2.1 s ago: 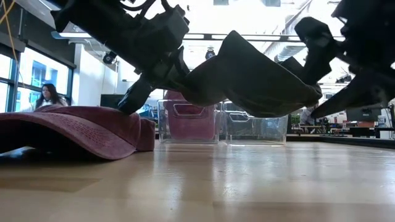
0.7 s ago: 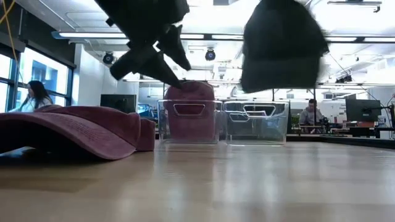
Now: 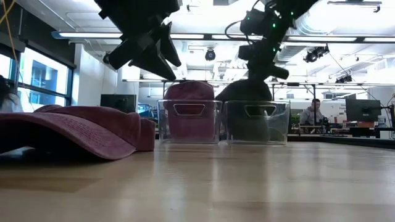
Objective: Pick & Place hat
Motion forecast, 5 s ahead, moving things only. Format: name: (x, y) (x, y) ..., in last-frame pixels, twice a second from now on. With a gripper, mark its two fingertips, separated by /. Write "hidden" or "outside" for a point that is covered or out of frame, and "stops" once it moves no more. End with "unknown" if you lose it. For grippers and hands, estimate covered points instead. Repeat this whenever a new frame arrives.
maroon baseball cap: (73, 131) (73, 131) (73, 131) (73, 131) (73, 131) (73, 131) (77, 131) (83, 133) (84, 134) (103, 132) (146, 103)
robot's left gripper: (180, 65)/(175, 78) (180, 65)/(175, 78) (180, 65)/(175, 78) (167, 64)/(166, 77) (106, 66)/(102, 76) (73, 89)/(68, 87) (99, 137)/(103, 132) (166, 47)/(166, 47) (127, 90)/(126, 84) (120, 149)/(120, 149) (169, 73)/(169, 73)
robot's right gripper: (251, 89)/(250, 88) (247, 86)/(246, 85) (248, 88)/(247, 85) (245, 63)/(246, 63) (237, 21)/(233, 31) (280, 1)/(270, 17) (281, 0)/(271, 16) outside/(261, 4) outside/(261, 13) outside/(262, 16) (278, 18)/(267, 34)

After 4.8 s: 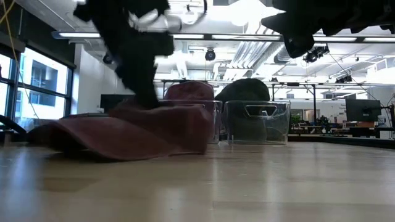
maroon baseball cap: (127, 131) (174, 62) (193, 30) (194, 28) (203, 35) (215, 30) (210, 32) (206, 36) (200, 52) (194, 67) (193, 74)
robot's left gripper: (157, 113)/(157, 113) (171, 30)/(172, 30) outside outside outside outside (176, 28)/(176, 28) outside (181, 52)/(181, 52) (192, 26)/(192, 26) (178, 90)/(178, 90)
robot's right gripper: (273, 5)/(262, 21) (264, 60)/(256, 71) (202, 50)/(201, 69) (188, 55)/(189, 57) (225, 74)/(225, 73) (237, 76)/(237, 76) (236, 76)/(236, 75) (237, 78)/(237, 77) (244, 76)/(244, 75) (242, 88)/(242, 88) (243, 87)/(243, 86)

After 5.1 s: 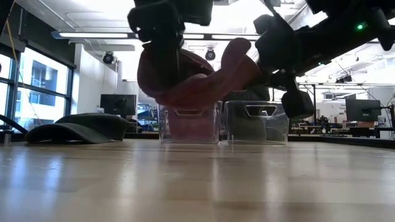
maroon baseball cap: (193, 75) (196, 70) (199, 68) (205, 68) (223, 42) (228, 48) (228, 41) (229, 41) (223, 53) (216, 66) (214, 65)
robot's left gripper: (175, 89)/(175, 89) (164, 89)/(164, 89) (209, 83)/(209, 83) (199, 90)/(199, 90) (213, 46)/(213, 46) (220, 72)/(220, 72) (209, 34)/(209, 34) (191, 50)/(191, 50) (203, 31)/(203, 31) (180, 4)/(173, 3) (184, 65)/(162, 69)
robot's right gripper: (244, 87)/(243, 85) (250, 83)/(250, 82) (251, 82)/(251, 81) (253, 71)/(253, 70) (261, 73)/(261, 72) (262, 75)/(262, 74) (261, 79)/(260, 79) (261, 81)/(261, 80) (260, 96)/(260, 96) (255, 108)/(255, 108) (256, 109)/(255, 109)

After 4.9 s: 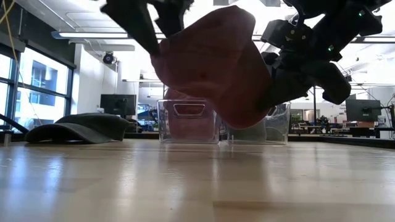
maroon baseball cap: (215, 67) (210, 57) (205, 47) (198, 38) (190, 30) (190, 64) (189, 98) (189, 109) stops
dark green baseball cap: (80, 128) (80, 128) (80, 128) (80, 128) (80, 128) (80, 128) (80, 128) (80, 128) (80, 128) (86, 129) (112, 131)
robot's left gripper: (181, 53)/(156, 56) (194, 71)/(189, 72) (189, 10)/(189, 10) outside outside (183, 50)/(183, 50) (190, 78)/(190, 78) (182, 76)/(185, 80) (146, 56)/(147, 56) (86, 100)/(90, 104) (114, 123)/(115, 117)
robot's right gripper: (255, 109)/(255, 108) (258, 111)/(258, 110) (245, 87)/(244, 87) (296, 73)/(279, 86) (304, 78)/(289, 87) (301, 78)/(287, 86) (299, 76)/(285, 84) (298, 76)/(284, 84) (293, 77)/(280, 84) (285, 61)/(272, 69) (296, 54)/(280, 66)

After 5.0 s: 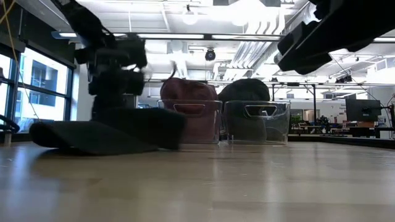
dark green baseball cap: (112, 131) (133, 133) (120, 133) (127, 121) (237, 86) (288, 60) (282, 59) (278, 70) (274, 81) (272, 78) (269, 74)
robot's left gripper: (114, 123)/(115, 117) (181, 72)/(181, 63) (151, 73)/(152, 73) (155, 60)/(156, 59) outside (238, 40)/(232, 19) (253, 4)/outside (244, 23)/(239, 2) (251, 32)/(251, 14) (251, 17)/(248, 9) outside
robot's right gripper: (296, 54)/(280, 66) (264, 65)/(262, 79) (195, 96)/(205, 124) (176, 102)/(177, 104) outside outside (275, 11)/(274, 12) (281, 23)/(281, 23) (284, 3)/(284, 3) outside outside

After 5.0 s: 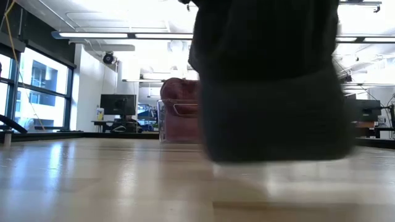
dark green baseball cap: (269, 74) (236, 74) (234, 71) (240, 68) (259, 66) (307, 53) (291, 43) (259, 62) (260, 62) (263, 62) (265, 62)
robot's right gripper: outside outside/(282, 16) outside/(254, 12) outside outside outside outside outside/(303, 8) outside/(282, 4) outside outside

